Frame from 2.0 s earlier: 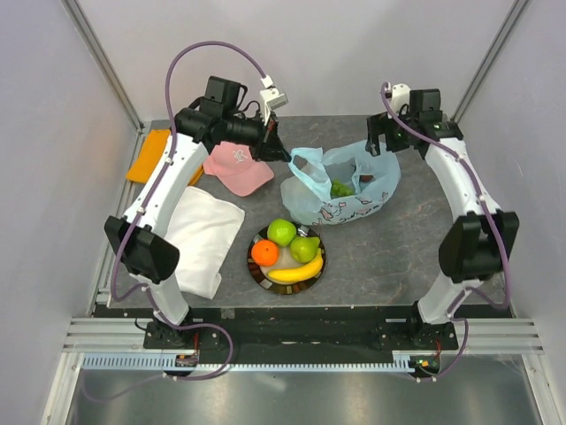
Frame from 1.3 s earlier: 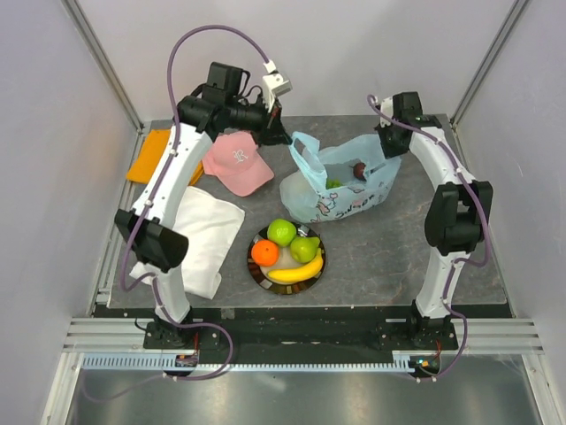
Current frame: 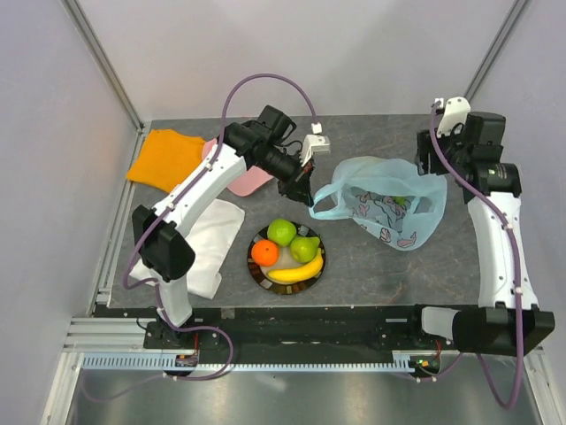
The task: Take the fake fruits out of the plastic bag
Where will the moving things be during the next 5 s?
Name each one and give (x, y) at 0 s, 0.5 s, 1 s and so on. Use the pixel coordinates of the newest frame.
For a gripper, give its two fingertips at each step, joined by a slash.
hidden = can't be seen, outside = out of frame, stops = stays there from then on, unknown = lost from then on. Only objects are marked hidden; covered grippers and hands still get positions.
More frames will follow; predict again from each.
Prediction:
light blue plastic bag: (385, 199) (389, 198) (383, 197) (379, 195) (377, 192) (375, 189) (372, 186) (361, 171) (363, 173) (369, 182) (367, 190)
yellow mango: hidden (359, 175) (357, 174) (355, 172) (354, 170) (352, 169) (350, 167) (339, 159) (346, 163) (358, 191) (352, 206)
bunch of green grapes: (400, 200) (396, 194) (388, 188) hidden hidden hidden (363, 173) hidden hidden hidden hidden
robot's left gripper: (313, 205)/(313, 205) (321, 197)/(321, 197) (320, 199)/(320, 199) (320, 202)/(320, 202) (324, 191)/(324, 191) (325, 192)/(325, 192) (325, 195)/(325, 195) (323, 201)/(323, 201) (322, 205)/(322, 205) (324, 199)/(324, 199) (326, 197)/(326, 197)
robot's right gripper: (415, 159)/(437, 154) (366, 192)/(370, 190) (354, 179)/(377, 179) (346, 170)/(368, 176) (348, 185)/(358, 189) (342, 167)/(362, 175) (341, 163)/(362, 172) (326, 159)/(344, 167) (335, 160)/(348, 165) (353, 194)/(366, 198) (353, 214)/(362, 211)

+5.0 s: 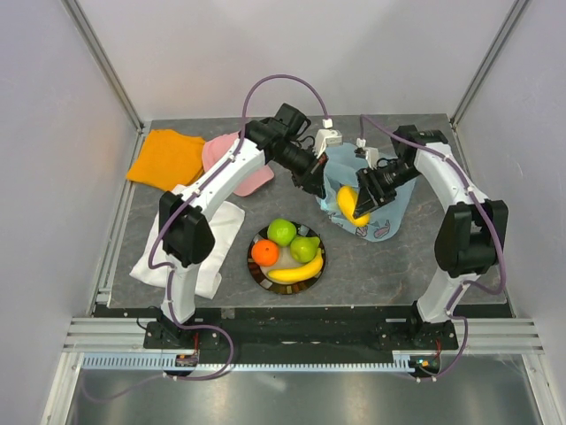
light blue plastic bag: (367, 190) (366, 188) (366, 186) (366, 184) (366, 184) (366, 184) (367, 183) (365, 178) (363, 174) stops
yellow mango: (352, 206) (366, 208) (371, 212) (376, 213) (376, 213) (376, 213) (365, 203) (320, 239) (282, 268) (277, 278) (279, 280)
robot's left gripper: (326, 197)/(326, 197) (322, 191)/(322, 191) (322, 191)/(322, 191) (323, 191)/(323, 191) (323, 192)/(323, 192) (323, 192)/(323, 192) (322, 191)/(322, 191) (313, 185)/(313, 185) (301, 178)/(301, 178) stops
robot's right gripper: (355, 215)/(363, 212) (375, 241)/(383, 232) (373, 223)/(384, 213) (379, 210)/(395, 194) (365, 215)/(374, 201) (367, 217)/(377, 201) (365, 195)/(374, 179) (325, 244)/(322, 222) (284, 275)/(276, 257) (275, 289)/(271, 271) (276, 290)/(274, 268)

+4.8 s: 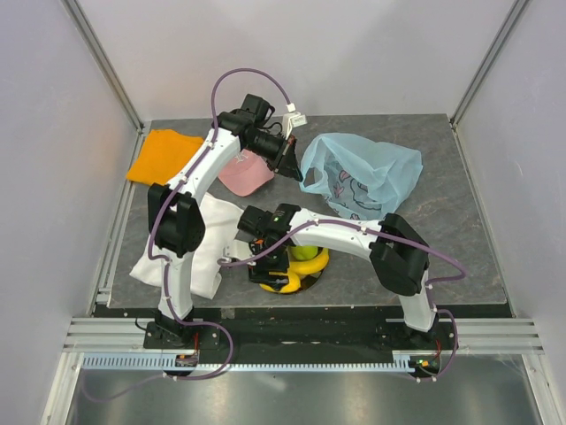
light blue plastic bag: (362, 174) (362, 174) (361, 179) (362, 184) (363, 175) (363, 175) (368, 181) (372, 185) (368, 183) (365, 180) (372, 178)
bunch of green grapes: hidden hidden hidden hidden (366, 165) (369, 168) (372, 174) stops
robot's left gripper: (303, 179)/(303, 179) (303, 179)/(303, 179) (303, 181)/(303, 181) (303, 182)/(303, 182) (306, 186)/(306, 186) (312, 197)/(312, 197) (316, 206)/(316, 206) (318, 200)/(318, 200) (317, 205)/(317, 205) stops
robot's right gripper: (276, 289)/(274, 270) (274, 289)/(272, 263) (307, 263)/(302, 234) (342, 193)/(342, 193) (362, 171)/(362, 171) (394, 174)/(406, 171) (383, 171)/(387, 169) (372, 183)/(374, 182) (378, 171)/(387, 169) (387, 171)/(401, 168) (401, 154)/(401, 154)

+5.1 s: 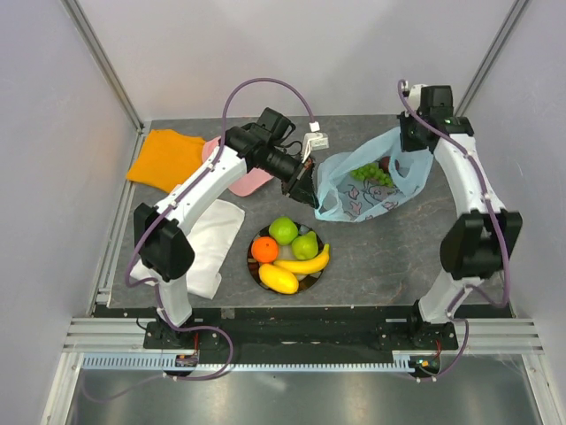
light blue plastic bag: (373, 178) (378, 180) (378, 185) (376, 186) (373, 186) (376, 182) (377, 183) (369, 175) (379, 185) (381, 192) (379, 194)
dark red plum: (389, 165) (390, 166) (390, 166) hidden hidden hidden hidden (390, 165) (395, 184) (398, 185) (400, 187)
bunch of green grapes: (371, 174) (373, 175) (371, 174) (369, 173) (366, 175) hidden hidden (371, 174) (373, 186) (374, 191) (375, 193)
robot's left gripper: (319, 206)/(319, 206) (324, 204)/(324, 204) (324, 204)/(324, 204) (324, 203)/(324, 203) (325, 205)/(325, 205) (326, 206)/(326, 206) (326, 206)/(326, 206) (324, 205)/(324, 205) (327, 195)/(327, 195) stops
robot's right gripper: (403, 146)/(403, 146) (432, 143)/(432, 143) (382, 153)/(400, 145) (378, 191)/(393, 185) (378, 192)/(394, 184) (378, 189)/(392, 176) (387, 200)/(396, 191) (393, 183)/(393, 183) (441, 193)/(441, 193) (407, 162)/(431, 145) (374, 194)/(376, 192)

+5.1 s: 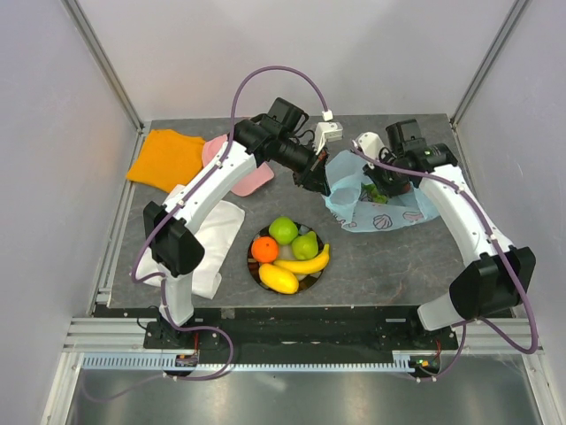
light blue plastic bag: (378, 194) (383, 199) (377, 194) (379, 189) (379, 184) (377, 192) (379, 191) (380, 180) (380, 182) (381, 184) (374, 188)
dark red plum: (400, 187) hidden hidden hidden hidden hidden (360, 210) (299, 242) (287, 251) stops
bunch of green grapes: (375, 193) (377, 201) (369, 189) (371, 186) (374, 185) (380, 188) (374, 185) (367, 182) (370, 185) hidden (371, 187)
robot's left gripper: (330, 193)/(330, 193) (329, 192)/(329, 192) (331, 194)/(331, 194) (333, 198)/(333, 198) (334, 202)/(334, 202) (336, 193)/(336, 193) (331, 176)/(331, 176) (313, 165)/(313, 165) (311, 167)/(311, 167) (311, 165)/(311, 165) (310, 170)/(310, 170)
robot's right gripper: (379, 192)/(380, 191) (395, 205)/(397, 203) (395, 201)/(411, 186) (391, 187)/(413, 178) (388, 179)/(401, 175) (389, 173)/(403, 166) (364, 219)/(373, 205) (306, 251)/(306, 234) (291, 266)/(286, 242) (298, 196)/(305, 167) (353, 190)/(364, 177)

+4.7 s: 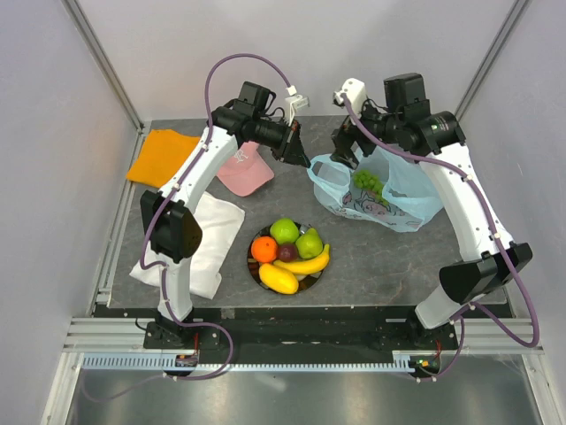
light blue plastic bag: (378, 187) (371, 190) (365, 186) (365, 185) (365, 208) (373, 215) (376, 207) (369, 208) (364, 207) (365, 206) (382, 195)
bunch of green grapes: (370, 185) (373, 189) (370, 183) (366, 174) (363, 199) (363, 188) (330, 188) (308, 220) (297, 244) (295, 248) (295, 248)
robot's left gripper: (310, 165)/(310, 165) (308, 182)/(308, 182) (307, 183)/(307, 183) (309, 176)/(309, 176) (312, 163)/(312, 163) (313, 169)/(313, 169) (306, 140)/(312, 144) (258, 127)/(279, 135) (239, 132)/(260, 139) (237, 136)/(259, 144) (237, 135)/(258, 144)
robot's right gripper: (331, 157)/(346, 132) (359, 202)/(374, 189) (360, 193)/(377, 181) (366, 172)/(369, 170) (366, 204)/(369, 201) (365, 186)/(368, 183) (349, 171)/(352, 167) (305, 227)/(306, 224) (295, 243)/(297, 239) (293, 247)/(304, 226) (344, 215)/(364, 203)

